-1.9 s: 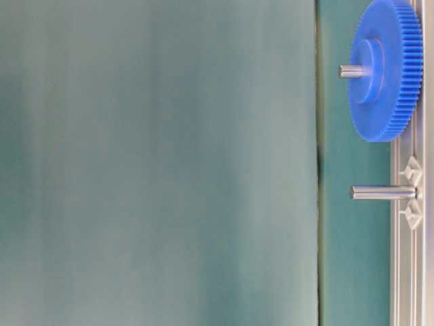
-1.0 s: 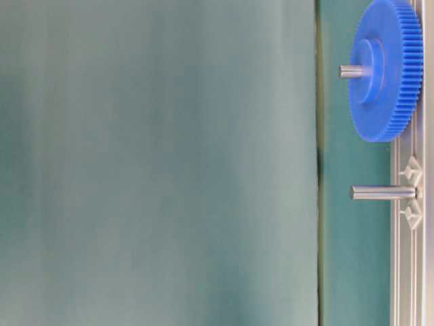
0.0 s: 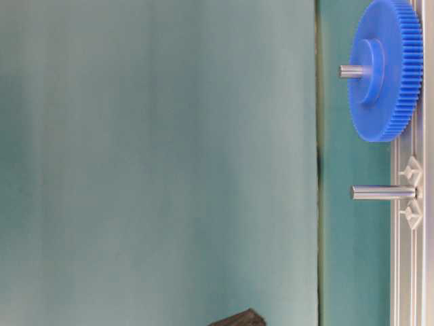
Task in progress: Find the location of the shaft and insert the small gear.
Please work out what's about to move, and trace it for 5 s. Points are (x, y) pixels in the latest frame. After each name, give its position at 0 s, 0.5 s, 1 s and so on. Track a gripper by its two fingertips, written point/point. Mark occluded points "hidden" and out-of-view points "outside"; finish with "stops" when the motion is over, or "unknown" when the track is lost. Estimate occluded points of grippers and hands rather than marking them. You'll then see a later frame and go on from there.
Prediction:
robot's left gripper: (233, 320)/(233, 323) (275, 288)/(275, 290) (322, 273)/(323, 274) (361, 253)/(363, 254) (409, 245)/(411, 246) (428, 231)/(431, 233) outside outside (419, 232)/outside (418, 225)/outside outside

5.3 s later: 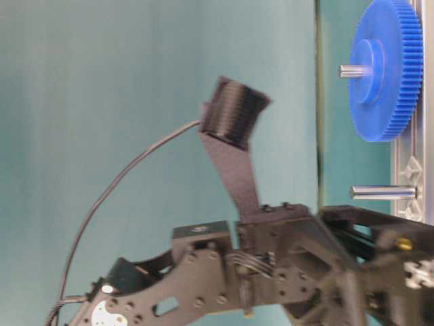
small blue gear: hidden hidden hidden hidden hidden hidden hidden (375, 241) (327, 229) (277, 214) (255, 209)
robot's left gripper: outside outside outside outside outside outside (429, 225)/outside (337, 226)/(369, 250) (288, 216)/(307, 239) (233, 200)/(241, 219) (222, 197)/(228, 214)

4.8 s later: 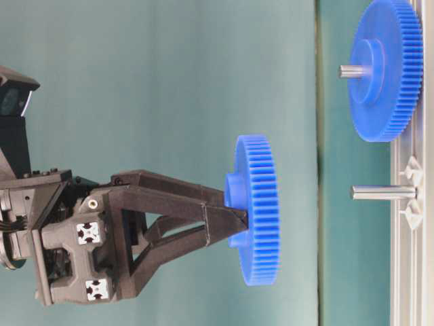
small blue gear: (256, 210) (253, 209) (263, 203) (292, 192) (313, 192) (338, 195) (352, 195) (349, 194) (368, 193) stops
robot's left gripper: (223, 197)/(228, 215) (222, 197)/(228, 213) (234, 191)/(242, 205) (257, 181)/(269, 193) (279, 181)/(294, 192) (308, 186)/(328, 197) (319, 185)/(342, 196) (316, 187)/(338, 195) (322, 185)/(344, 193) (337, 185)/(361, 194) (333, 186)/(357, 193)

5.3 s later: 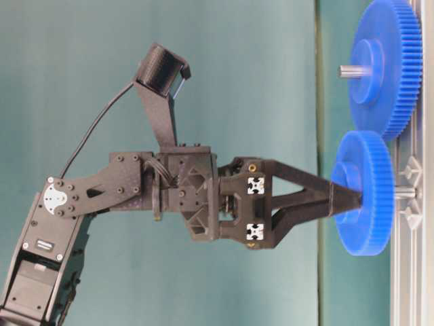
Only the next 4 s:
small blue gear: (365, 193) (364, 193) (382, 193) stops
robot's left gripper: (323, 185)/(348, 194) (318, 186)/(342, 194) (273, 161)/(290, 165) (273, 173)/(290, 180) (254, 182)/(266, 188) (245, 187)/(256, 195) (243, 187)/(253, 195) (236, 181)/(244, 188) (236, 182)/(245, 188)

